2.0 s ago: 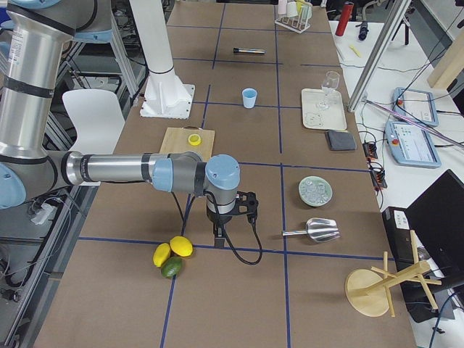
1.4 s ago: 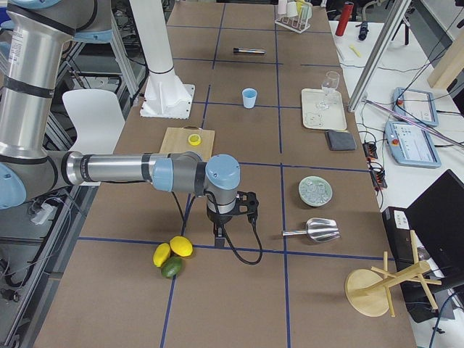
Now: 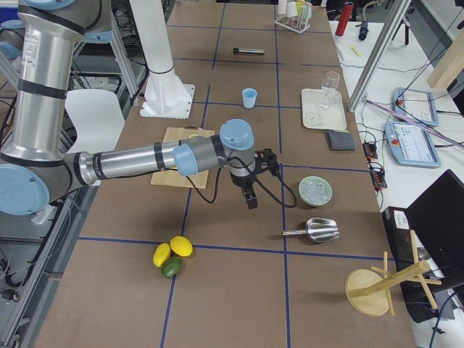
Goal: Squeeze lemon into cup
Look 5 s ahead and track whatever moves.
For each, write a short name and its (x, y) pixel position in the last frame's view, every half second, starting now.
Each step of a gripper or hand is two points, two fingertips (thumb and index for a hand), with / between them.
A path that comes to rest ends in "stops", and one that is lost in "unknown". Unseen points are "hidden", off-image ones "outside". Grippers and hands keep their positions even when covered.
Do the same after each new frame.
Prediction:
robot's right gripper: (243, 185)/(251, 207) (241, 148)/(247, 166) (220, 121)/(222, 137) (205, 118)/(204, 133) (202, 124)/(201, 137) (200, 128)/(199, 141) (198, 133)/(197, 146) (195, 134)/(195, 146) stops

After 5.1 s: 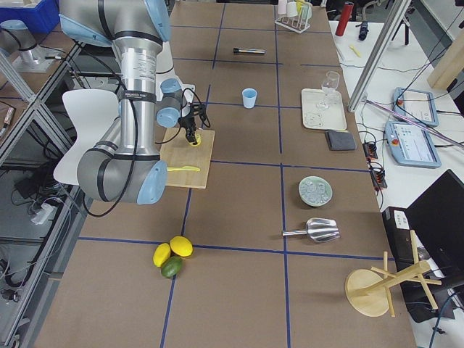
yellow lemon slice: (196, 137) (196, 132) (201, 119) (207, 105) (220, 96) (237, 89) (250, 85) hidden hidden hidden hidden
robot's right gripper: (196, 136)/(196, 144) (196, 132)/(196, 138) (197, 124)/(197, 129) (203, 111)/(202, 115) (225, 92)/(224, 95) (243, 84)/(242, 88) (250, 88)/(249, 92) (250, 87)/(250, 93) (251, 83)/(249, 93) (260, 93)/(261, 104) (277, 123)/(285, 136)

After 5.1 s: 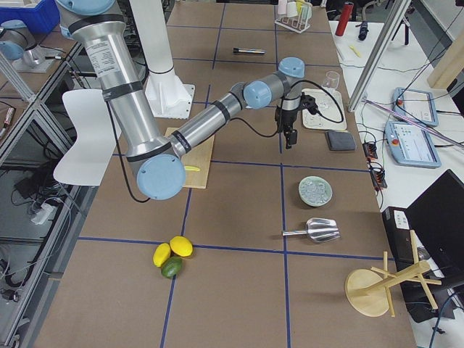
robot's left gripper: outside outside outside (272, 8)/(267, 14) (267, 28)/(266, 33) (265, 43)/(265, 47) (261, 49)/(261, 54) (260, 51)/(260, 55) stops
robot's right gripper: (279, 136)/(287, 150) (261, 192)/(266, 213) (240, 222)/(243, 248) (232, 227)/(234, 253) (231, 228)/(233, 254) stops

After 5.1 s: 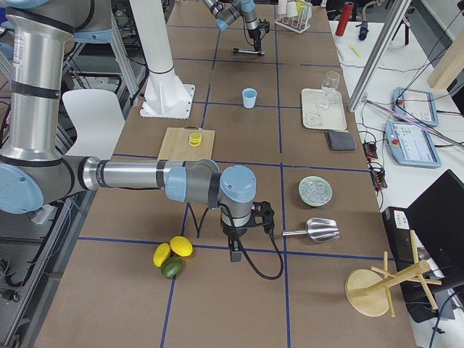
steel muddler with black tip: (249, 51) (255, 50) (261, 48) (261, 52) (261, 60) (262, 69) (256, 77) (254, 79) (254, 79) (254, 79) (256, 72)
hand on the left: outside outside (28, 317)/(39, 321) (35, 265)/(47, 270) outside outside (81, 194)/(87, 199) outside outside outside outside
hand on the right: outside outside (1, 228)/(3, 234) (34, 213)/(41, 217) outside outside outside outside outside outside outside
robot's left gripper: (259, 55)/(259, 58) (261, 54)/(260, 57) (272, 51)/(269, 53) (275, 47)/(271, 48) (269, 52)/(265, 53) (268, 63)/(263, 65) (261, 72)/(256, 74) (259, 80)/(255, 81) (256, 86)/(251, 88) (259, 77)/(255, 78) (265, 66)/(260, 68)

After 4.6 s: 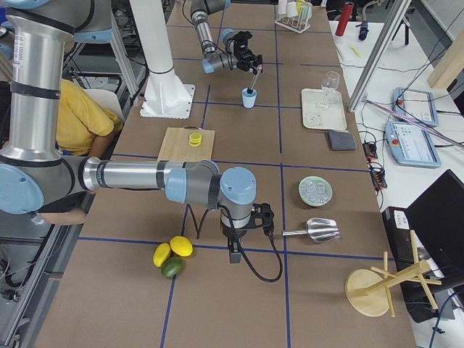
steel muddler with black tip: (254, 79) (256, 71) (253, 63) (249, 51) (247, 48) (245, 46) (248, 46) (253, 46) (257, 47) stops
robot's left gripper: (261, 74)/(256, 76) (265, 66)/(260, 68) (265, 66)/(260, 67) (262, 58)/(259, 60) (254, 57)/(253, 59) (254, 53)/(253, 56) (259, 50)/(258, 52) (264, 48)/(264, 51) (268, 50)/(268, 54) (276, 36)/(273, 46) (283, 7)/(277, 16)
robot's right gripper: (231, 231)/(233, 258) (230, 232)/(232, 258) (230, 232)/(232, 258) (230, 232)/(233, 258) (232, 238)/(235, 265) (234, 249)/(237, 276) stops

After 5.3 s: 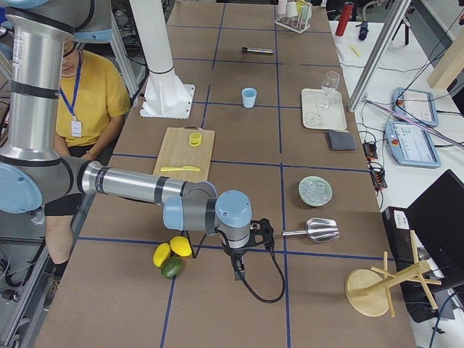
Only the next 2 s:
robot's left gripper: outside/(272, 5) outside stops

